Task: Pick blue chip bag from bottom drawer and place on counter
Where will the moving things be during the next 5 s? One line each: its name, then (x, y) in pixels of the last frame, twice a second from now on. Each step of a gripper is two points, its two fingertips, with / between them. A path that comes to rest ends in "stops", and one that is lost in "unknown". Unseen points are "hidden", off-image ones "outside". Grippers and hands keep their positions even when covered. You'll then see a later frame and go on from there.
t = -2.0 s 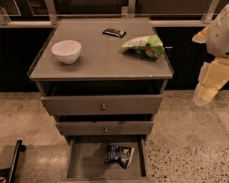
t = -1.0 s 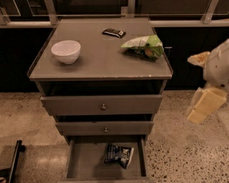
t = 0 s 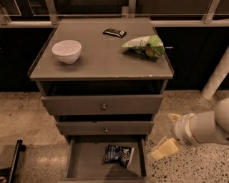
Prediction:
robot gripper: (169, 115)/(152, 157) (167, 121)/(148, 162) (159, 139)/(136, 179) (158, 141)/(135, 179) (154, 144)/(132, 181) (147, 143)/(126, 177) (143, 144)/(122, 175) (143, 145)/(123, 176) (141, 144)/(123, 174) (139, 144)/(122, 171) (139, 144)/(122, 170)

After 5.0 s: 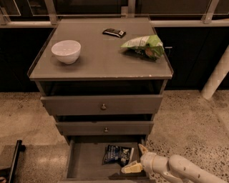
robot gripper: (139, 144)/(122, 170) (137, 141)/(120, 166) (132, 139)/(116, 163) (125, 142)/(110, 165) (116, 147)/(103, 172) (115, 148)/(102, 174) (116, 147)/(104, 172) (117, 146)/(105, 170) (117, 146)/(107, 167) (116, 147)/(108, 164) (116, 148)/(109, 161)

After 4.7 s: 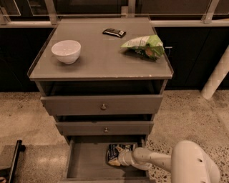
blue chip bag: (121, 154) (120, 154) (122, 155) (124, 158) (130, 158) (130, 157) (130, 154) (130, 151) (125, 138) (117, 120) (112, 106)
robot gripper: (116, 147)/(109, 163) (115, 149)/(110, 160) (116, 150)/(112, 158) (117, 150)/(114, 155) (125, 148)/(122, 152) (125, 148)/(121, 152) (126, 146)/(122, 150) (127, 142)/(123, 148) (121, 129)/(118, 136) (114, 111)/(112, 120) (109, 96)/(108, 106)

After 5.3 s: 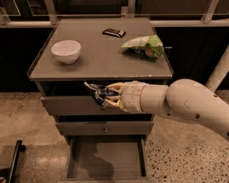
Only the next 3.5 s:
blue chip bag: (110, 98) (114, 92) (120, 82) (122, 70) (121, 57) (117, 47) (117, 40) (119, 47)
robot gripper: (107, 87)/(105, 98) (110, 80)/(108, 92) (115, 67)/(113, 78) (118, 52)/(115, 61) (117, 39)/(112, 47) (112, 29)/(109, 38) (112, 23)/(110, 32) (110, 20)/(111, 39)

